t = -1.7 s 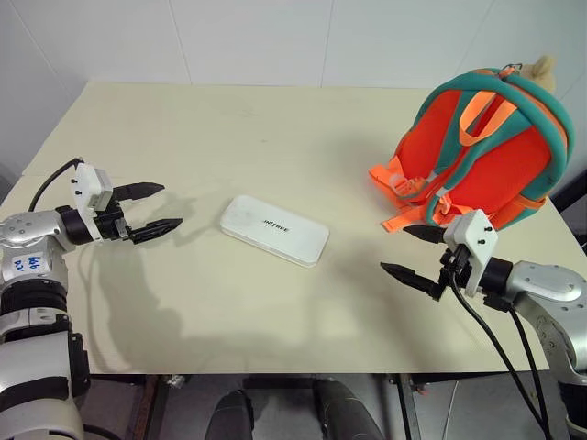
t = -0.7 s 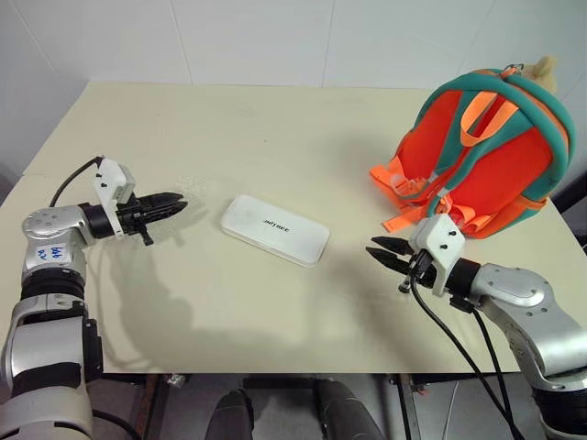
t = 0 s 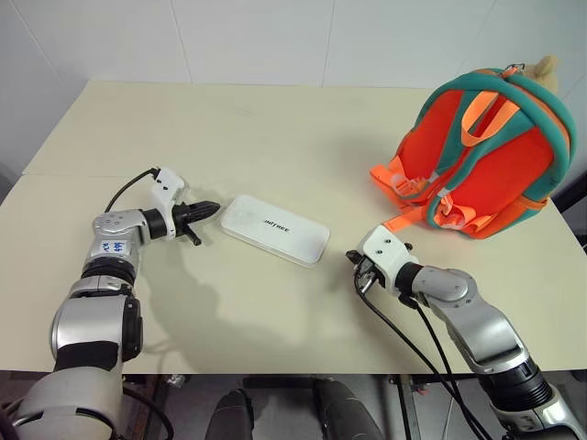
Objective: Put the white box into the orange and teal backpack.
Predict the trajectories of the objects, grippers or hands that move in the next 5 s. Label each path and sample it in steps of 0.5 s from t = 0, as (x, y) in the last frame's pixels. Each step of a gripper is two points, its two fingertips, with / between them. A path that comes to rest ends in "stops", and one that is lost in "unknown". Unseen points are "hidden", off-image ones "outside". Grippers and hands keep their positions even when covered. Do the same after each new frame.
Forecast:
white box: (275, 230) (277, 235) (278, 239) (287, 252) (294, 264) (299, 272) (299, 272) (299, 272) (297, 272) (295, 271) (293, 268)
left gripper: (220, 207)/(218, 204) (224, 216)/(223, 213) (228, 225)/(227, 222) (233, 246)/(232, 242) (237, 266)/(236, 261) (238, 274)/(237, 270) (228, 235)/(223, 230) (226, 210)/(212, 207) (232, 227)/(221, 232) (241, 253)/(233, 263) (247, 261)/(239, 272)
right gripper: (346, 254)/(349, 251) (338, 252)/(341, 249) (331, 250)/(333, 247) (341, 256)/(343, 253) (350, 263)/(352, 260) (359, 272)/(360, 269) (366, 264)/(376, 246) (368, 262)/(385, 232) (360, 268)/(379, 233) (354, 273)/(369, 236) (351, 274)/(364, 237)

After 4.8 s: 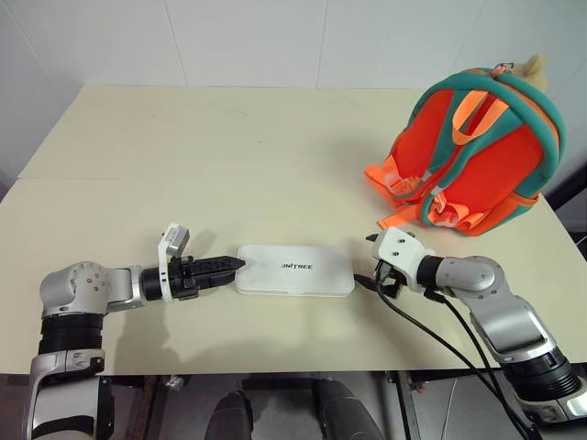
white box: (294, 269) (291, 266) (288, 263) (291, 261) (294, 258) (296, 261) (300, 249) (300, 221) (292, 195) (288, 180) (289, 183)
left gripper: (246, 262)/(238, 274) (248, 259)/(241, 270) (251, 256)/(244, 266) (251, 256)/(246, 261) (252, 251)/(248, 256) (253, 256)/(249, 261) (257, 240)/(252, 246) (252, 218)/(248, 227) (243, 200)/(239, 212) (238, 191)/(235, 204) (240, 193)/(236, 207)
right gripper: (352, 274)/(365, 237) (349, 273)/(363, 237) (346, 272)/(362, 236) (348, 273)/(362, 236) (351, 272)/(364, 235) (352, 273)/(365, 235) (355, 270)/(369, 232) (360, 255)/(381, 221) (397, 218)/(429, 199) (415, 183)/(454, 172) (407, 164)/(438, 158)

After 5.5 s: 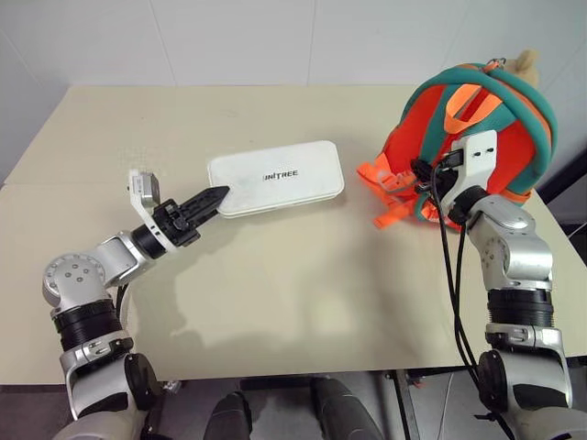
white box: (276, 179) (256, 158) (254, 153) (252, 149) (236, 137) (225, 135) (243, 155) (274, 173) (321, 193) (377, 211) (394, 220)
orange and teal backpack: (469, 148) (458, 152) (437, 180) (404, 222) (402, 217) (401, 212) (400, 210) (401, 210) (403, 214) (406, 218) (409, 218)
beige plush zipper charm: (519, 73) (496, 75) (479, 93) (405, 119) (409, 121) (406, 116) (405, 115) (406, 117) (405, 120) (409, 124) (413, 126)
left gripper: (229, 188)/(226, 202) (211, 167)/(208, 181) (209, 159)/(206, 174) (208, 155)/(205, 170) (185, 147)/(182, 159) (164, 149)/(149, 140) (178, 170)/(160, 156) (215, 183)/(202, 163) (272, 193)/(262, 169) (344, 207)/(335, 183) (368, 215)/(358, 187)
right gripper: (412, 161)/(422, 160) (393, 178)/(400, 176) (375, 207)/(380, 203) (371, 296)/(377, 292) (376, 281)/(382, 279) (378, 271)/(383, 269) (373, 268)/(378, 265) (373, 269)/(378, 266) (372, 271)/(378, 268) stops

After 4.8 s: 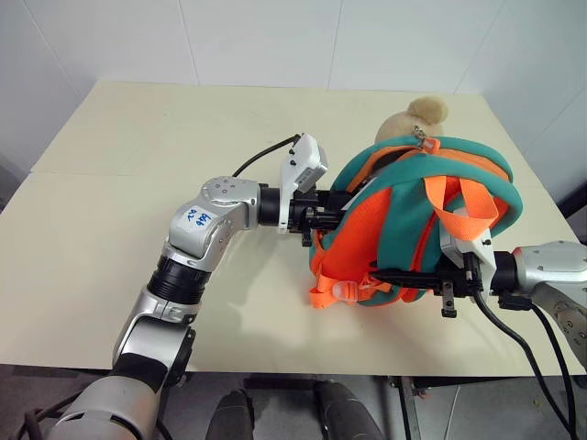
beige plush zipper charm: (412, 126) (414, 126) (409, 125) (410, 126) (411, 126) (412, 126) (425, 133) (434, 137) (429, 135) (418, 132) (418, 131)
left gripper: (374, 219)/(365, 197) (358, 208)/(347, 171) (320, 183)/(301, 138) (305, 145)/(279, 118) (346, 122)/(334, 133) (390, 119)/(377, 131) (409, 121)/(395, 135) (419, 123)/(405, 136) (395, 127)/(384, 134) (374, 134)/(364, 138) (393, 122)/(382, 128)
right gripper: (369, 274)/(374, 271) (368, 271)/(374, 269) (365, 268)/(371, 266) (364, 267)/(370, 265) (362, 268)/(368, 266) (360, 270)/(366, 269) (359, 274)/(364, 273) (358, 277)/(363, 275) (358, 275)/(364, 274) (358, 272)/(363, 270) (358, 270)/(363, 269)

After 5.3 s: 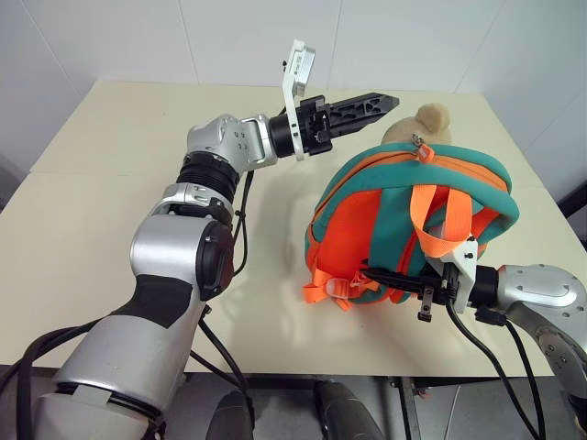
orange and teal backpack: (405, 221) (405, 223) (406, 226) (404, 226) (397, 224) (393, 218) (390, 216) stops
beige plush zipper charm: (418, 132) (425, 136) (433, 141) (419, 138) (360, 128) (337, 108) (307, 106) (283, 138) (283, 188) (277, 218) (271, 230)
left gripper: (399, 100)/(387, 112) (421, 123)/(405, 137) (429, 133)/(416, 142) (409, 131)/(402, 135) (355, 116)/(349, 114) (332, 96)/(325, 86) (300, 98)/(292, 82) (278, 132)/(271, 117) (277, 182)/(277, 169) (269, 210)/(275, 199) (265, 208)/(266, 190)

